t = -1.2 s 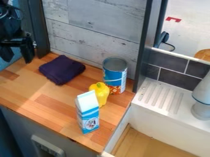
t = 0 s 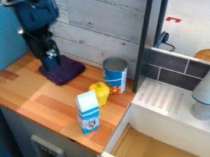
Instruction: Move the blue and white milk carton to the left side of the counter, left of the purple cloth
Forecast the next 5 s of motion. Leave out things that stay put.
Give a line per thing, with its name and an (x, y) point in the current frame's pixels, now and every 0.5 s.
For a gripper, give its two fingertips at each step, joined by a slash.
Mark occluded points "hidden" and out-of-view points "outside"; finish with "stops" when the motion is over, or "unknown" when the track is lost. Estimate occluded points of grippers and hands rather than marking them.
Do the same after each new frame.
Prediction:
blue and white milk carton: (88, 112) (88, 112) (88, 112) (88, 112) (88, 112) (85, 106) (70, 91) (43, 72) (25, 78) (21, 78) (15, 80)
black robot gripper: (52, 70)/(39, 58) (71, 88)/(56, 74) (89, 106)/(74, 89) (91, 111)/(78, 96) (92, 113)/(80, 100) (87, 107)/(76, 95) (71, 90)/(58, 80) (42, 69)/(27, 62) (27, 75)/(11, 70) (24, 75)/(8, 70) (19, 76)/(3, 72)

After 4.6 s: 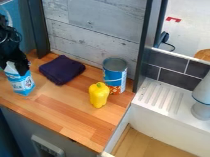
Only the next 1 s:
blue and white milk carton: (20, 78) (15, 80) (16, 80)
black robot gripper: (23, 75)/(7, 70) (19, 76)/(3, 72) (20, 77)/(1, 71)

